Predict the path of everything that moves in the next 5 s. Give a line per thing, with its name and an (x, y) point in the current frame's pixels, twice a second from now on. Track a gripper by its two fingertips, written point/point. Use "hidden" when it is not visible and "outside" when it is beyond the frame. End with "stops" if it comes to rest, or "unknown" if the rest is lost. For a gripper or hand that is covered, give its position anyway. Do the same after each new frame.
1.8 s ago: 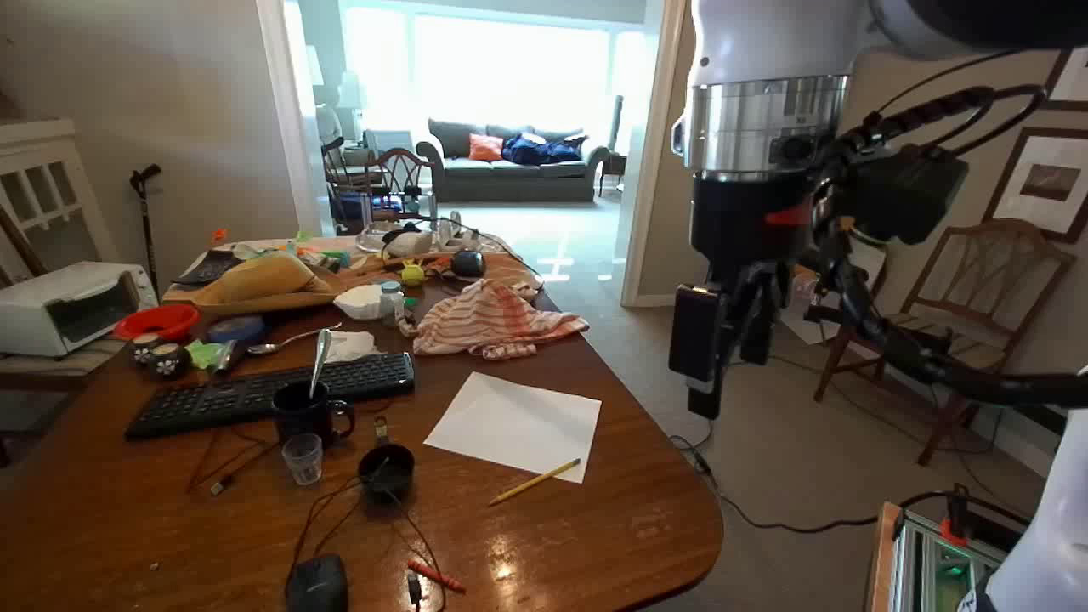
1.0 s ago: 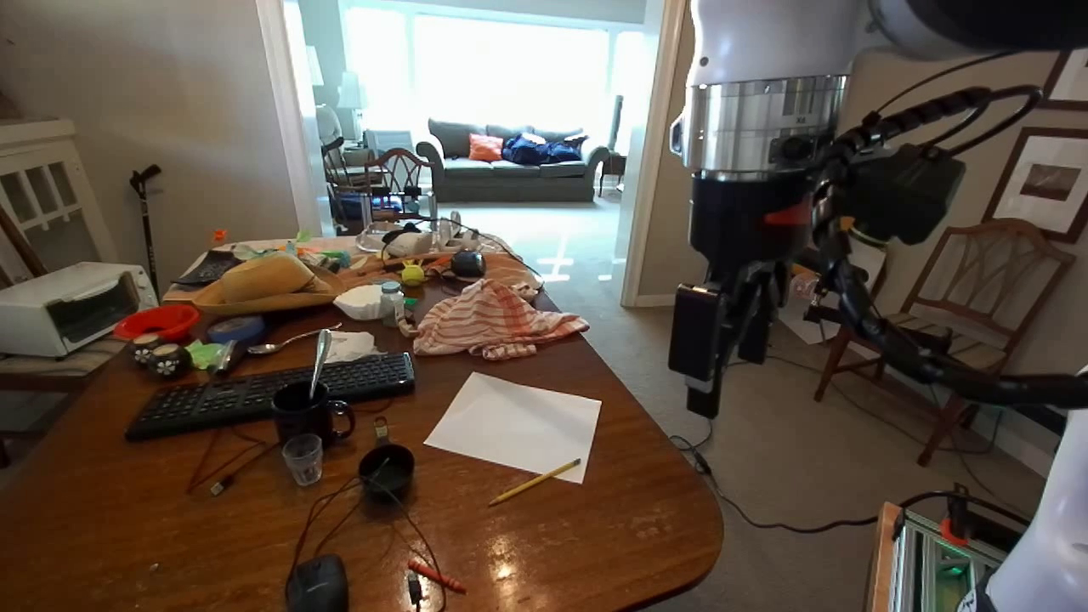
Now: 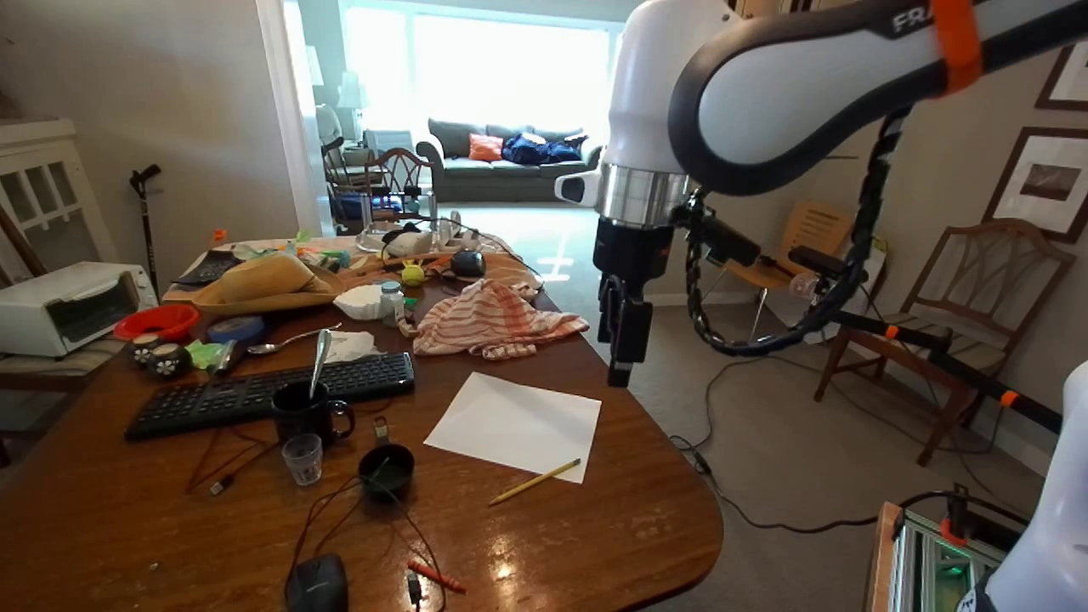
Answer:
gripper: (608, 342)/(618, 382) (584, 380)/(616, 420) (575, 395)/(614, 433) (574, 395)/(614, 433) (574, 395)/(614, 433) (573, 390)/(611, 429) (568, 409)/(606, 445) (550, 427)/(585, 465) (535, 447)/(567, 488) (533, 448)/(564, 490) (523, 449)/(550, 490)

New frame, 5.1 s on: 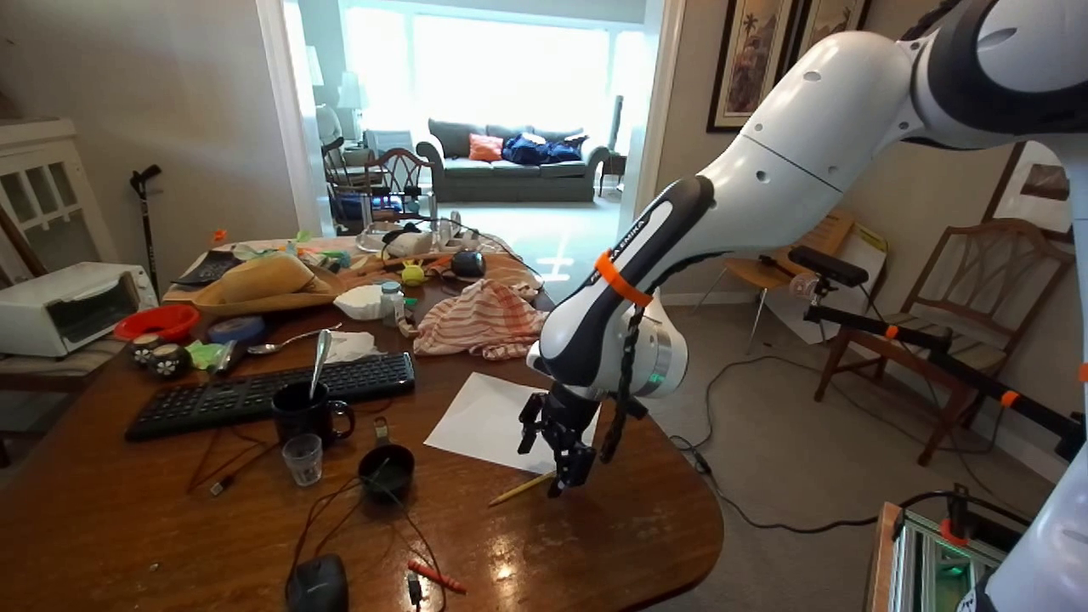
yellow pencil: (534, 483) (534, 483) (534, 483) (534, 483) (534, 484) (534, 483) (532, 481) (529, 462) (532, 411) (535, 362) (535, 334)
gripper: (524, 454)/(552, 494) (509, 457)/(539, 497) (509, 467)/(541, 507) (509, 479)/(531, 508) (510, 478)/(529, 504) (515, 485)/(526, 500) (518, 487)/(522, 493) (512, 475)/(514, 479) (496, 436)/(500, 440) (521, 383)/(525, 386) (552, 351)/(556, 352)

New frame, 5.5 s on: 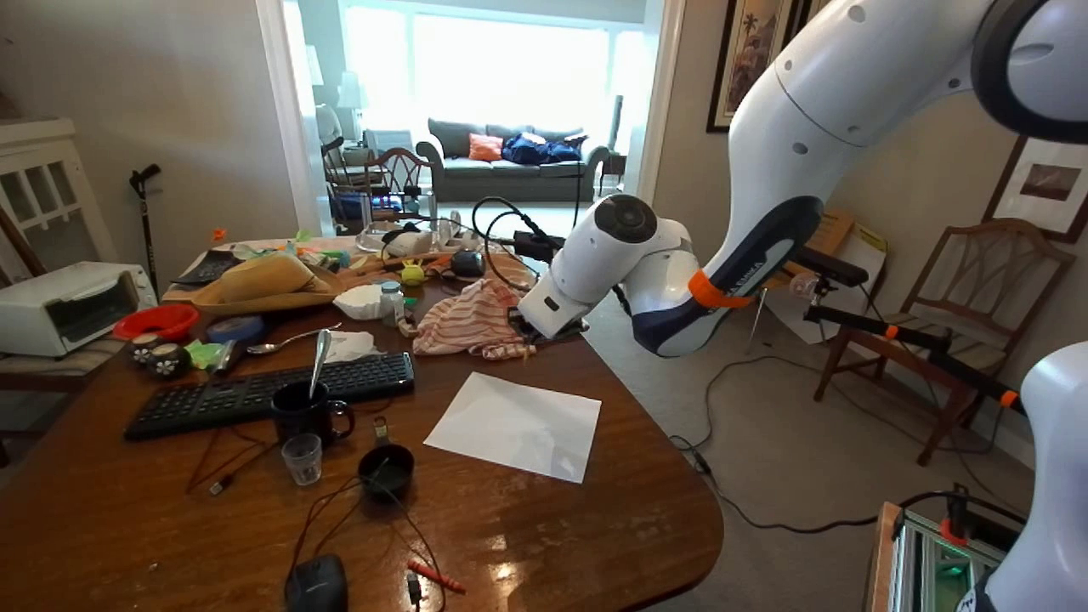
yellow pencil: (534, 308) (512, 303) (512, 306) (511, 324) (510, 342) (510, 353) (510, 364) (504, 368) (493, 377) (501, 381) (508, 384)
gripper: (528, 341)/(532, 341) (507, 337)/(511, 337) (507, 338)/(511, 338) (504, 344)/(507, 344) (506, 371)/(510, 370) (509, 381)/(513, 381) (507, 386)/(510, 386) (501, 388)/(505, 388) (488, 396)/(492, 395) (487, 409)/(490, 408) (500, 413)/(503, 413)

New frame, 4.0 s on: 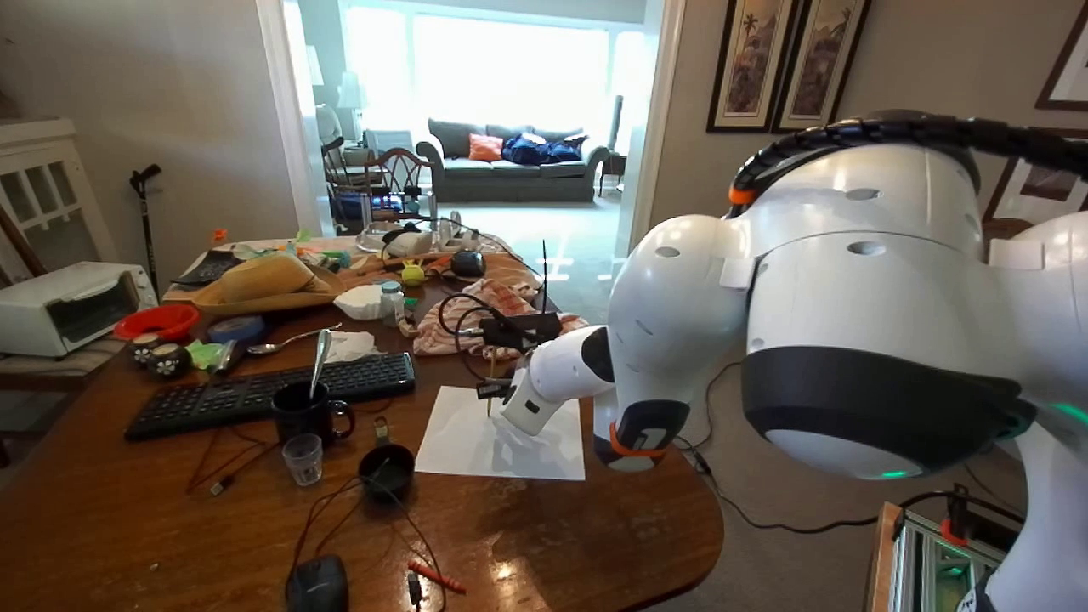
yellow pencil: (493, 377) (501, 381) (508, 384) (516, 383) (516, 381) (505, 385) (497, 388) (494, 389) stops
gripper: (488, 396)/(492, 395) (487, 409)/(490, 408) (500, 413)/(503, 413) (514, 401)/(517, 400) (513, 401)/(517, 400) (502, 405)/(506, 404) (492, 410)/(496, 409) stops

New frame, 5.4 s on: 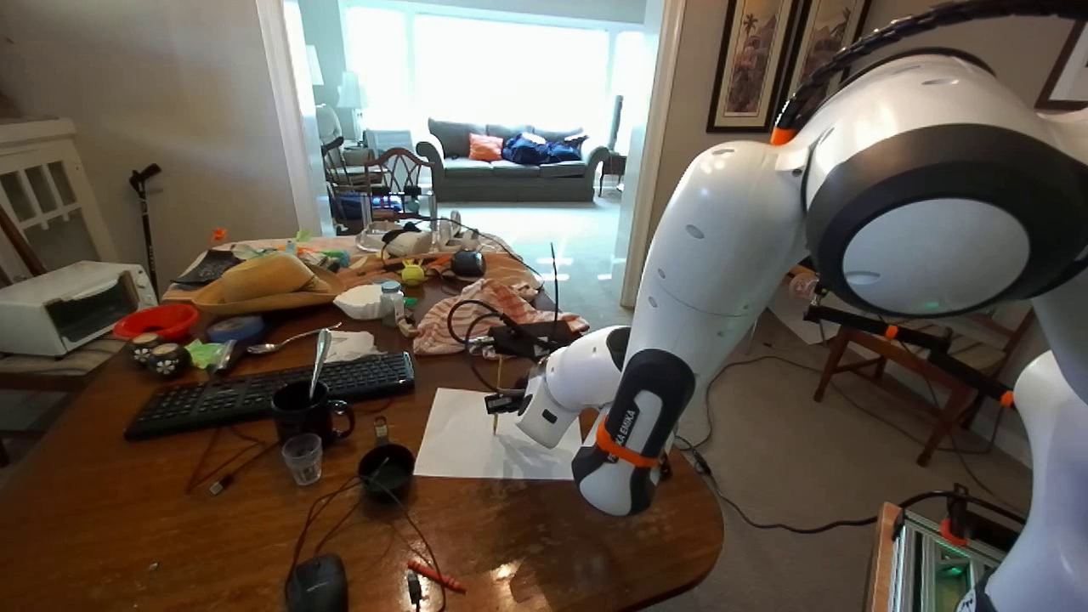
yellow pencil: (498, 394) (509, 393) (525, 391) stops
white sheet of paper: (503, 435) (510, 435) (529, 433) stops
gripper: (494, 411)/(498, 410) (505, 411)/(509, 410) (522, 409)/(526, 409) (528, 409)/(531, 409) (523, 406)/(527, 406) (529, 401)/(533, 401) (533, 410)/(537, 409) stops

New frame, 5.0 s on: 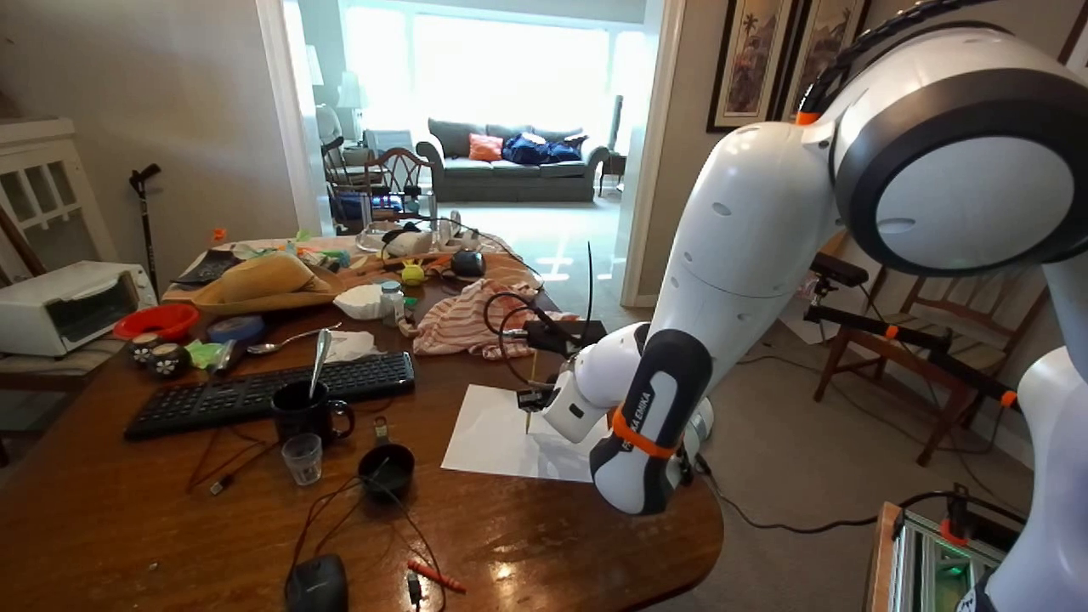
yellow pencil: (532, 391) (535, 393) (547, 396) (562, 390) (573, 383) (571, 373) (553, 361) (534, 362) (526, 370) stops
gripper: (527, 410)/(531, 409) (530, 413)/(534, 412) (543, 417)/(547, 416) (560, 412)/(564, 412) (571, 403)/(574, 403) (568, 395)/(572, 395) (546, 382)/(550, 382) (526, 384)/(529, 384) (519, 391)/(522, 391) stops

